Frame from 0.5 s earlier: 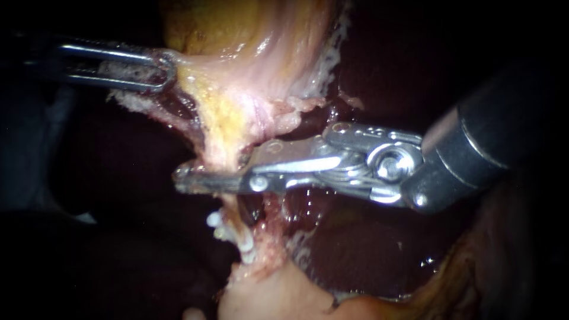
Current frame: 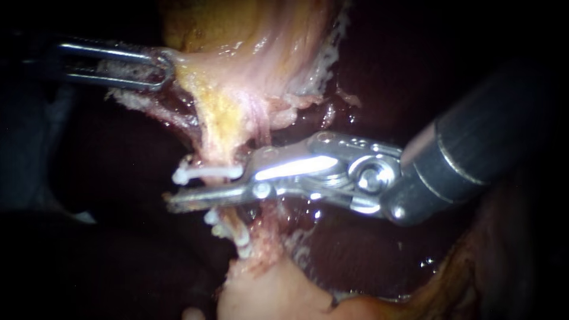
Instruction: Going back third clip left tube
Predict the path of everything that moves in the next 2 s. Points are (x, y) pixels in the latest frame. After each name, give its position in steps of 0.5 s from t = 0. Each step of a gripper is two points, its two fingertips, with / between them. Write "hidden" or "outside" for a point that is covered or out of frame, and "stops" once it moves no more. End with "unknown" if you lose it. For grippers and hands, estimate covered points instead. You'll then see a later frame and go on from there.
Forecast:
white surgical clip: (208, 172) (209, 160) (207, 160) (219, 160) (227, 160)
gallbladder with attached tubes: (245, 75) (244, 72) (243, 72) (252, 73) (258, 73)
left gripper: (172, 60)/(170, 77) (171, 60)/(168, 77) (170, 60)/(167, 77) (188, 64)/(185, 81) (199, 67)/(196, 84)
right gripper: (184, 164)/(167, 204) (234, 145)/(221, 191) (325, 156)/(325, 215) (339, 158)/(340, 216) (348, 158)/(349, 217)

